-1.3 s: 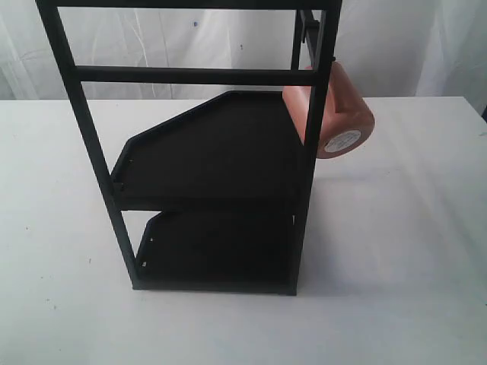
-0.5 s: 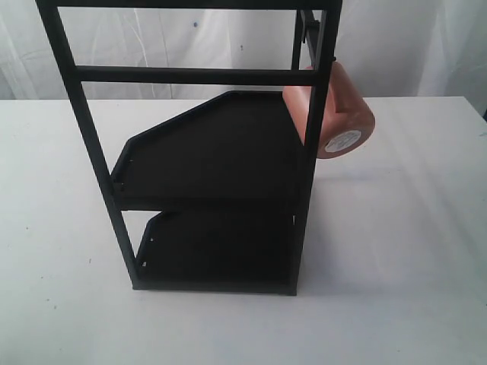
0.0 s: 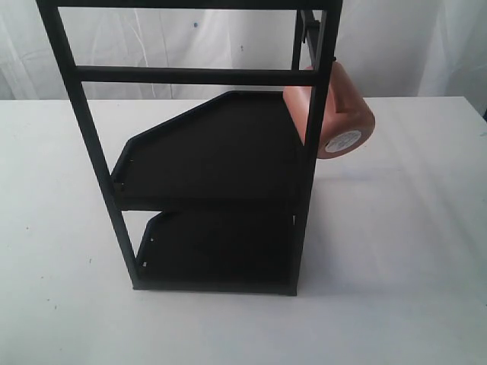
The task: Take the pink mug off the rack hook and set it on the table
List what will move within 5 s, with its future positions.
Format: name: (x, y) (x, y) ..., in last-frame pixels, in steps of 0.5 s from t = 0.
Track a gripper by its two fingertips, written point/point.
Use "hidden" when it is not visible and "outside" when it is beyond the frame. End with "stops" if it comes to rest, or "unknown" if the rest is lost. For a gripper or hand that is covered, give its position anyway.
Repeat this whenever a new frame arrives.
pink mug: (329, 113) (329, 113) (329, 113) (329, 113) (335, 110) (342, 104) (358, 93) (403, 67) (447, 71) (481, 97) (462, 109)
robot's right gripper: outside (426, 226)/(426, 226) (357, 104)/(385, 94) (315, 91)/(346, 77) (323, 93)/(331, 90) (325, 90)/(334, 87) (332, 81)/(340, 77) (379, 70)/(389, 65) (456, 43)/(468, 40) outside (468, 69)/(477, 69)

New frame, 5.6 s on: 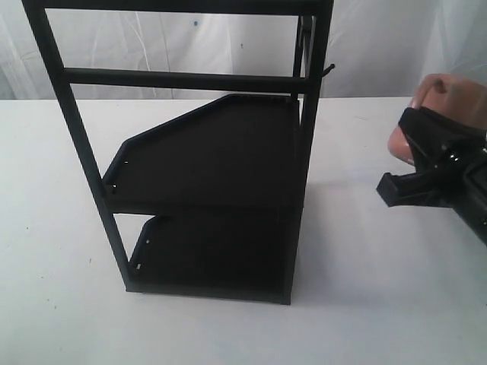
pink mug: (441, 124) (398, 157) (355, 189) (340, 203) (353, 201) (353, 206) (346, 217) (346, 221) stops
robot's right gripper: (405, 115)/(410, 114) (367, 163)/(372, 162) (302, 219)/(306, 215) (309, 217)/(313, 214) (335, 196)/(339, 194) (318, 204)/(322, 202) (303, 225)/(310, 220) (289, 237)/(305, 223) (320, 195)/(341, 185) (365, 122)/(377, 122) (440, 206)/(443, 206)

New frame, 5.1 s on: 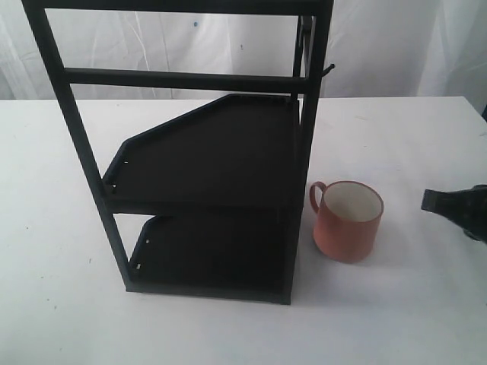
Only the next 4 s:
robot's right gripper: (448, 204)/(451, 205) outside outside outside outside outside outside stops

